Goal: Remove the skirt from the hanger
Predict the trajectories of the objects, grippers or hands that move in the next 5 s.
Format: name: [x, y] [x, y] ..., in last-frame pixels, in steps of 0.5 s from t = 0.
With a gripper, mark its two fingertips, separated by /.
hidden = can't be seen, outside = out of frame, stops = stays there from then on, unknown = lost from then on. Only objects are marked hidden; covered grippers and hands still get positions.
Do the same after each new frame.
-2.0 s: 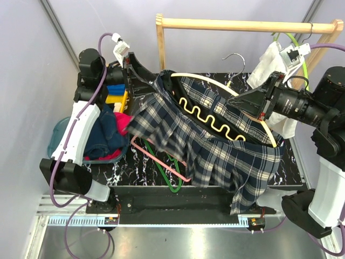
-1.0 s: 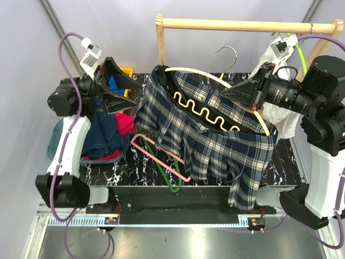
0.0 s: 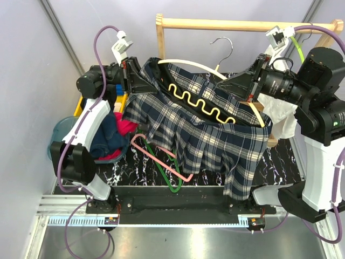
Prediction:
navy plaid skirt: [199, 122] [201, 129] [214, 143] [203, 119] [200, 122] [198, 117] [194, 122] [192, 118] [184, 122] [181, 121] [180, 122]
yellow wavy hanger: [212, 91] [214, 99] [223, 109] [214, 88] [215, 89] [210, 89] [209, 88] [213, 89] [207, 95] [204, 94] [204, 95]
robot's left gripper: [159, 89]/[158, 89] [130, 70]/[130, 71] [119, 66]/[119, 66] [148, 74]/[144, 86] [152, 67]/[146, 80] [162, 83]/[160, 88] [159, 83]/[158, 84] [165, 87]/[164, 89] [163, 86]/[162, 88] [161, 84]/[160, 86] [163, 81]/[159, 87]
robot's right gripper: [218, 84]/[218, 83] [216, 93]/[217, 93] [228, 111]/[229, 110] [224, 85]/[225, 85] [227, 88]/[227, 88] [222, 87]/[222, 86] [220, 84]/[220, 83] [212, 65]/[213, 64] [213, 80]/[219, 73] [211, 95]/[217, 89] [214, 88]/[214, 88]

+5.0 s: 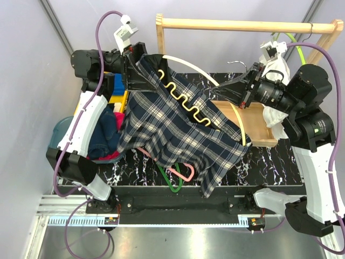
navy plaid skirt: [180, 122] [187, 113] [188, 111] [178, 111] [168, 108] [168, 111] [163, 104] [133, 91] [66, 72] [74, 100] [71, 103]
yellow wavy hanger: [204, 96] [207, 91] [209, 84] [207, 84] [208, 88] [261, 61] [258, 40] [243, 38] [243, 66] [211, 109] [198, 122]
robot's left gripper: [164, 78]/[157, 88] [145, 65]/[141, 75] [156, 70]/[150, 81] [155, 77]/[155, 78] [144, 70]/[144, 71] [138, 73]/[138, 73] [159, 91]/[159, 91] [93, 33]/[94, 33] [54, 25]/[55, 26] [29, 38]/[30, 38] [22, 43]/[23, 43]
robot's right gripper: [214, 87]/[214, 87] [218, 80]/[218, 80] [221, 73]/[221, 73] [220, 76]/[220, 76] [227, 94]/[227, 94] [278, 84]/[278, 84] [265, 38]/[265, 38] [272, 43]/[272, 43] [243, 75]/[243, 75] [226, 106]/[226, 106] [214, 115]/[214, 115]

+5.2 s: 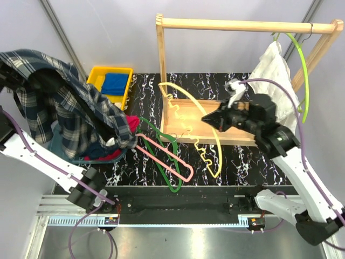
navy plaid skirt: [70, 104] [77, 122] [90, 129] [101, 132] [100, 133] stops
yellow wavy hanger: [194, 126] [180, 134] [177, 138] [172, 144] [170, 148] [172, 153] [171, 155] stops
lime green hanger: [294, 74] [294, 74] [294, 74] [294, 74] [294, 74] [294, 74] [294, 74] [294, 74] [294, 74] [287, 72] [282, 70]
robot's left gripper: [27, 50]/[28, 50] [40, 81]/[40, 81] [60, 101]/[64, 101] [94, 113]/[100, 114] [81, 99]/[98, 104] [89, 66]/[102, 77] [107, 59]/[115, 73] [107, 65]/[116, 80] [97, 67]/[106, 79] stops
robot's right gripper: [204, 118]/[204, 118] [188, 120]/[188, 120] [183, 124]/[183, 124] [172, 131]/[172, 131] [171, 133]/[176, 131] [182, 112]/[199, 105] [266, 77]/[296, 80] [284, 52]/[318, 59] [298, 50]/[330, 58] [270, 58]/[296, 61] [262, 56]/[285, 59]

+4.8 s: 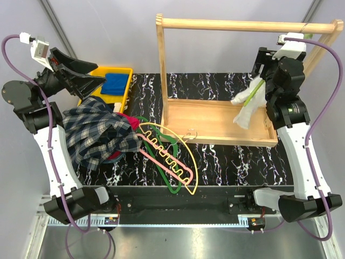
white skirt: [267, 91] [269, 90] [259, 83] [248, 84] [233, 113] [205, 114] [196, 101] [196, 97] [190, 96] [172, 92] [142, 92]
lime green hanger: [279, 69] [280, 71] [275, 71] [266, 68] [249, 97] [227, 91] [218, 75] [216, 73] [219, 84] [226, 110] [227, 120]
robot's left gripper: [97, 65]/[105, 77] [97, 65]/[106, 78] [97, 66]/[105, 78] [96, 66]/[105, 77] [100, 62]/[108, 74] [139, 78]/[138, 89] [153, 89]/[149, 100] [172, 91]/[167, 99] [163, 86]/[163, 86] [139, 69]/[139, 70] [113, 20]/[113, 21]
robot's right gripper: [261, 58]/[284, 60] [273, 52]/[291, 54] [280, 54]/[280, 54] [273, 44]/[273, 44] [260, 90]/[260, 90] [247, 76]/[247, 76] [242, 62]/[242, 62] [239, 58]/[239, 58] [239, 73]/[239, 73] [231, 99]/[231, 99] [234, 112]/[234, 112]

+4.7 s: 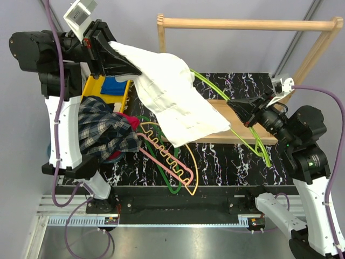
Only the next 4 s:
yellow wavy hanger: [172, 155] [172, 155] [172, 155] [172, 155] [172, 155] [172, 155] [170, 155] [167, 153] [165, 152]
white skirt: [171, 92] [120, 92] [89, 88] [55, 67] [87, 114] [96, 131] [96, 132] [91, 141] [85, 153]
lime green hanger: [226, 112] [227, 126] [227, 136] [217, 132] [191, 136] [183, 143] [179, 144] [173, 149] [170, 152]
robot's left gripper: [139, 68]/[138, 69] [84, 2]/[85, 3] [39, 3]/[40, 4] [18, 30]/[19, 30] [60, 90]/[61, 90] [56, 108]/[71, 110] [41, 96]/[58, 96] [59, 83]/[74, 89] [85, 71]/[96, 83]
robot's right gripper: [231, 101]/[231, 101] [240, 136]/[240, 136] [242, 131]/[243, 131] [232, 124]/[233, 124] [201, 125]/[201, 125] [198, 132]/[198, 132] [195, 136]/[195, 136] [186, 139]/[188, 138] [186, 131]/[203, 123]

